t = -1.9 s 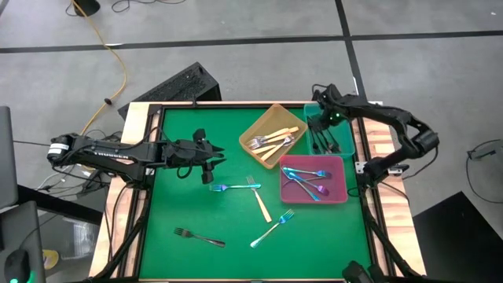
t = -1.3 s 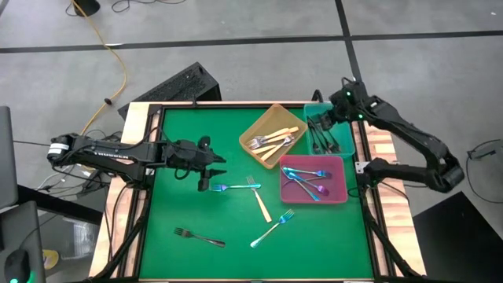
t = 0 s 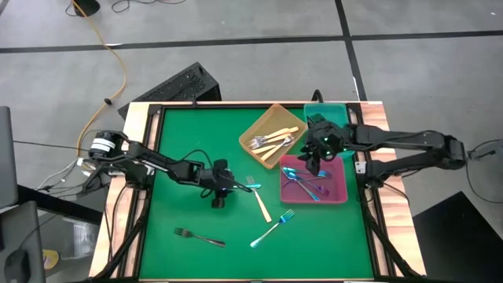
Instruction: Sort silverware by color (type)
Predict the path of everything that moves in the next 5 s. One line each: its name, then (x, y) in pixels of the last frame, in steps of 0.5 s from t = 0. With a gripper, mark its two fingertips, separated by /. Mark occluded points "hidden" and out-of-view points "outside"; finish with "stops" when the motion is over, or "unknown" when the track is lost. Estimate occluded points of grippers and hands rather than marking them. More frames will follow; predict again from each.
iridescent blue fork: (235, 187) (235, 187) (235, 186) (246, 180) (237, 170) (237, 169) (237, 169) (238, 169) (242, 167) (246, 167) (246, 166)
robot's left gripper: (235, 183)/(234, 191) (228, 184)/(228, 190) (229, 184)/(229, 184) (239, 180)/(239, 180) (237, 172)/(237, 172) (237, 171)/(237, 171) (237, 171)/(237, 171) (237, 171)/(237, 171) (242, 168)/(242, 168) stops
robot's right gripper: (298, 158)/(300, 151) (293, 167)/(295, 160) (291, 172)/(293, 165) (283, 169)/(283, 160) (265, 172)/(265, 162) (245, 172)/(246, 162) (240, 176)/(239, 166) (239, 172)/(238, 162) (239, 172)/(238, 161) (239, 173)/(238, 163) (239, 167)/(238, 165)

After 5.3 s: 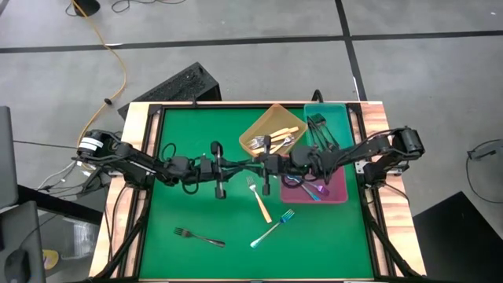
iridescent blue fork: (245, 165) (243, 157) (251, 147) (276, 157) (303, 171) (306, 177) (307, 180) stops
robot's left gripper: (245, 167)/(245, 168) (241, 160)/(243, 169) (230, 158)/(232, 167) (228, 158)/(230, 167) (228, 158)/(230, 167) (228, 158)/(231, 167) (228, 158)/(231, 167) (228, 157)/(231, 166) (228, 157)/(231, 166) (228, 158)/(231, 167) (229, 170)/(229, 179)
robot's right gripper: (239, 163)/(239, 162) (239, 155)/(240, 154) (250, 146)/(250, 145) (286, 161)/(286, 160) (310, 174)/(311, 173) (316, 181)/(316, 180) (313, 184)/(314, 183) (310, 184)/(310, 183) (306, 183)/(307, 181) (302, 182)/(303, 180) (292, 182)/(293, 179)

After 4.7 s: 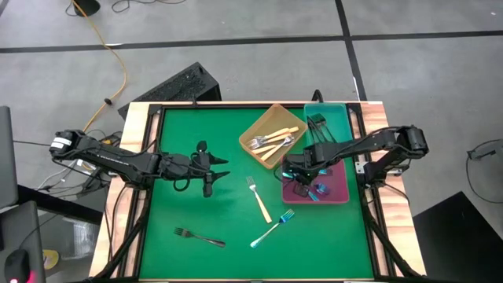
robot's left gripper: (229, 162)/(230, 171) (229, 177)/(228, 186) (230, 184)/(228, 194) (240, 186)/(239, 196) (248, 189)/(245, 199) (257, 189)/(254, 198) (271, 198)/(267, 207) (271, 199)/(266, 206) (265, 200)/(259, 205) (264, 200)/(260, 204) (261, 203)/(260, 203)
robot's right gripper: (301, 181)/(302, 178) (288, 183)/(289, 180) (296, 188)/(296, 185) (307, 181)/(307, 177) (319, 178)/(319, 174) (320, 178)/(320, 174) (320, 179)/(321, 174) (320, 182)/(321, 178) (322, 187)/(323, 183) (319, 191)/(319, 187) (317, 194)/(317, 190)

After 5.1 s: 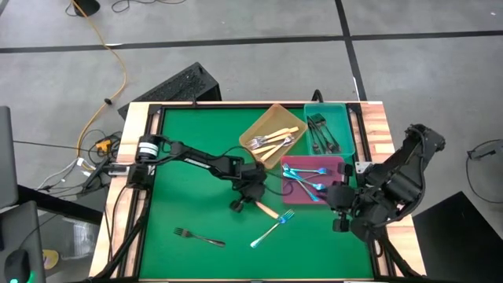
fork with wooden handle: (259, 204) (240, 197) (228, 187) (227, 184) (232, 185) (232, 179) (236, 169) (238, 167) (240, 167) (240, 166) (240, 156)
robot's left gripper: (258, 204)/(258, 204) (235, 199)/(235, 200) (228, 186)/(227, 188) (227, 183)/(227, 184) (236, 187)/(235, 188) (235, 179)/(235, 180) (238, 168)/(237, 169) (242, 167)/(242, 168) (242, 167)/(242, 168) (242, 167)/(242, 168) (241, 159)/(242, 166)
robot's right gripper: (317, 194)/(318, 190) (324, 197)/(325, 193) (327, 181)/(328, 177) (320, 166)/(322, 163) (289, 179)/(290, 175) (260, 169)/(260, 165) (242, 172)/(244, 155) (239, 174)/(241, 157) (239, 168)/(240, 158) (239, 164)/(240, 161) (238, 157)/(239, 153)

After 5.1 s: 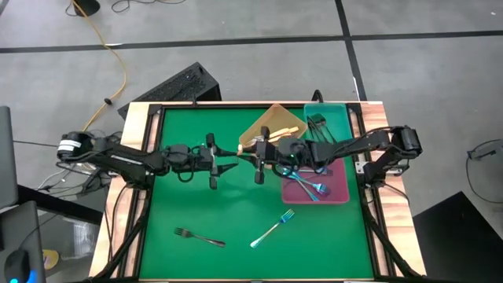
fork with wooden handle: (240, 154) (248, 148) (256, 141) (261, 140) (266, 138) (268, 136) (268, 136) (267, 134) stops
robot's left gripper: (239, 156)/(239, 164) (223, 153)/(225, 161) stops
robot's right gripper: (237, 154)/(238, 151) (251, 139)/(251, 135) (262, 132)/(263, 129) (266, 134)/(266, 131) (271, 134)/(272, 131) (273, 133)/(273, 130) (274, 135)/(275, 132) (272, 136)/(273, 133) (271, 138)/(273, 132) (262, 142)/(264, 137) (258, 144)/(259, 138)

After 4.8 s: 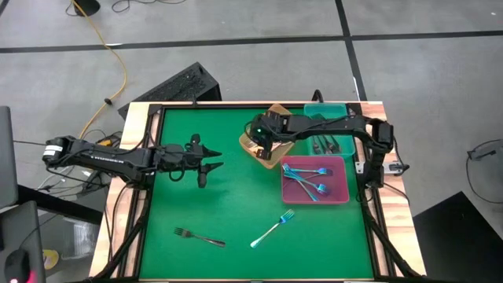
robot's left gripper: (222, 155)/(224, 163) (221, 156)/(223, 164) (221, 180)/(220, 188) (217, 198)/(215, 206) (211, 206)/(208, 215) (208, 210)/(205, 219) (207, 222)/(206, 230) (199, 235)/(197, 244) (197, 232)/(195, 240) (194, 234)/(194, 234) (198, 231)/(198, 231)
robot's right gripper: (258, 140)/(259, 135) (258, 150)/(257, 143) (297, 153)/(297, 144) (335, 161)/(335, 152) (331, 171)/(333, 163) (314, 190)/(317, 182) (305, 197)/(307, 189) (302, 194)/(305, 187) stops

